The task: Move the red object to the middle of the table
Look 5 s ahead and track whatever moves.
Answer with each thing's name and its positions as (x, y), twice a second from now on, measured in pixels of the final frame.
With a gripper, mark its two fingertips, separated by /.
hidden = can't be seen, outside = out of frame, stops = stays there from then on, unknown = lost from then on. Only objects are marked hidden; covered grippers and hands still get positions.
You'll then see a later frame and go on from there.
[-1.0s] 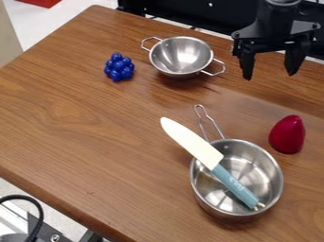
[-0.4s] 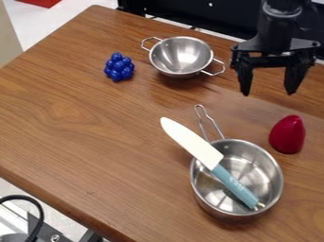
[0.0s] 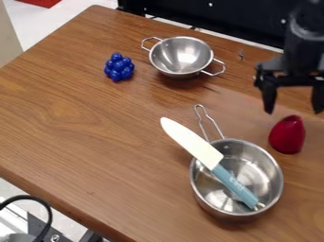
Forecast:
red cone-shaped toy: (287, 134) (287, 135) (289, 135) (289, 135) (289, 135) (267, 104) (213, 82) (133, 93) (88, 112) (84, 123) (84, 125)
black robot gripper: (269, 114)/(318, 113) (277, 129)/(322, 132) (277, 136)/(322, 139) (274, 139)/(316, 141) (272, 142)/(311, 144) (249, 112)/(290, 111) (191, 91)/(234, 88) (112, 102)/(151, 101) (68, 119)/(102, 119) (63, 128)/(98, 130) (61, 125)/(102, 128)

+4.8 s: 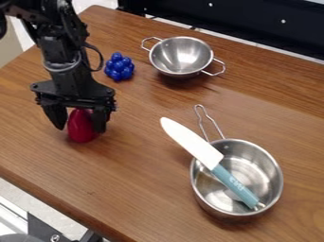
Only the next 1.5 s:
red cone-shaped toy: (84, 125) (84, 125) (100, 127) (109, 128)
black robot gripper: (60, 129)/(100, 133) (62, 119)/(105, 121) (86, 116)/(130, 117) (98, 110)/(143, 110)

